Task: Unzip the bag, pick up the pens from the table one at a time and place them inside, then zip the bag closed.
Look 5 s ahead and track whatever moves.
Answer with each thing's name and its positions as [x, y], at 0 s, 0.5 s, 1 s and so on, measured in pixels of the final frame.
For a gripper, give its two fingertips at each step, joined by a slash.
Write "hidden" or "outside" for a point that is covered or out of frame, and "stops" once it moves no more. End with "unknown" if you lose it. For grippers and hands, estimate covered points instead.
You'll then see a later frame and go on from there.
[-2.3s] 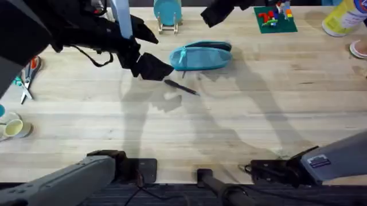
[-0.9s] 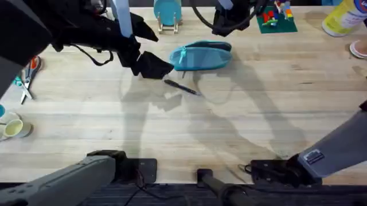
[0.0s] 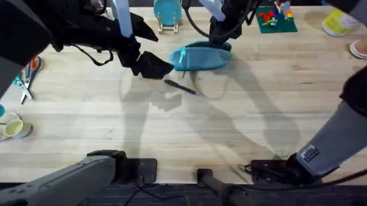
robot's left gripper: [159, 40]/[173, 64] [159, 40]/[173, 64] [159, 40]/[173, 64] [159, 40]/[173, 64] [159, 40]/[173, 64] [159, 40]/[173, 64] [159, 40]/[173, 64] [159, 40]/[173, 64] [159, 46]/[173, 69] [159, 46]/[172, 69] [165, 42]/[172, 73]
robot's right gripper: [209, 41]/[209, 41] [206, 46]/[206, 46] [204, 51]/[204, 48] [203, 62]/[203, 40] [204, 63]/[204, 41] [204, 55]/[214, 32] [210, 28]/[231, 2] [229, 7]/outside [236, 11]/outside [238, 20]/outside [238, 21]/outside

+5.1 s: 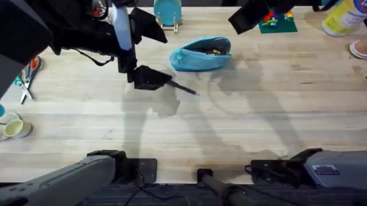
black pen: [182, 88] [182, 88] [182, 88] [182, 88] [181, 90] [180, 92] [184, 87] [199, 68] [209, 55] [219, 42] [220, 41]
robot's left gripper: [167, 43]/[172, 75] [181, 57]/[176, 87] [186, 73]/[177, 97] [188, 81]/[180, 103] [185, 83]/[179, 101] [182, 92]/[182, 92] [184, 88]/[184, 88] [207, 63]/[207, 63] [226, 38]/[226, 38] [229, 29]/[229, 29] [221, 37]/[222, 37]
robot's right gripper: [238, 21]/outside [238, 21]/outside [238, 21]/outside [238, 21]/outside [238, 21]/outside [238, 21]/outside [239, 20]/outside outside stops

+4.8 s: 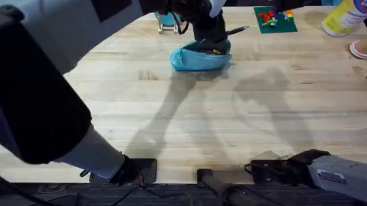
black pen: [225, 34] [212, 50] [208, 52] stops
robot's left gripper: [226, 34]/[226, 34] [215, 50]/[215, 50] [206, 54]/[206, 54] [200, 49]/[203, 58] [197, 42]/[205, 63] [193, 29]/[203, 53] [151, 4]/[169, 33] [142, 34]/[159, 65] [144, 40]/[159, 69] stops

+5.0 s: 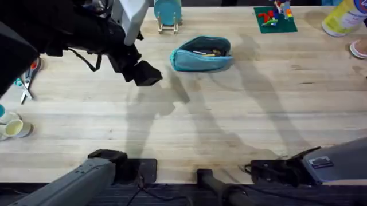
robot's left gripper: [144, 40]/[159, 69] [144, 40]/[159, 69] [144, 40]/[159, 69] [144, 40]/[159, 69] [144, 40]/[159, 69] [144, 40]/[159, 69] [145, 39]/[160, 68] [139, 44]/[151, 72] [142, 51]/[147, 75] stops
robot's right gripper: outside outside outside [196, 46]/[221, 33] [186, 46]/[211, 35] [190, 44]/[215, 34] [189, 43]/[215, 32] [189, 43]/[215, 32] [183, 39]/[212, 38] [164, 46]/[200, 53] [162, 41]/[198, 53]

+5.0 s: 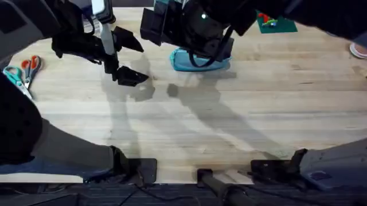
robot's right gripper: [162, 41]/[198, 53] [162, 41]/[197, 56] [156, 47]/[186, 63] [150, 49]/[177, 62] [149, 51]/[175, 61] [158, 48]/[181, 58] [165, 51]/[179, 57] [175, 56]/[176, 57] [175, 56]/[175, 57] [174, 45]/[174, 45] [174, 44]/[174, 44]

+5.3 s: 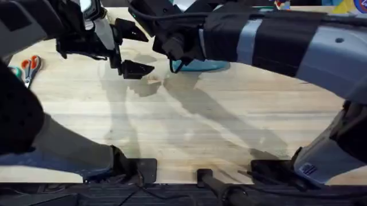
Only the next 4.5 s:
robot's left gripper: [149, 41]/[154, 65] [160, 39]/[164, 62] [176, 41]/[179, 62] [179, 51]/[180, 57] [179, 54]/[179, 54] stops
robot's right gripper: [174, 44]/[174, 44] [174, 44]/[174, 44] [174, 44]/[174, 44] [174, 44]/[174, 44] [174, 44]/[174, 44] [186, 46]/[186, 46] [204, 42]/[204, 42] [227, 38]/[227, 38] [244, 39]/[244, 39] [243, 50]/[243, 50]

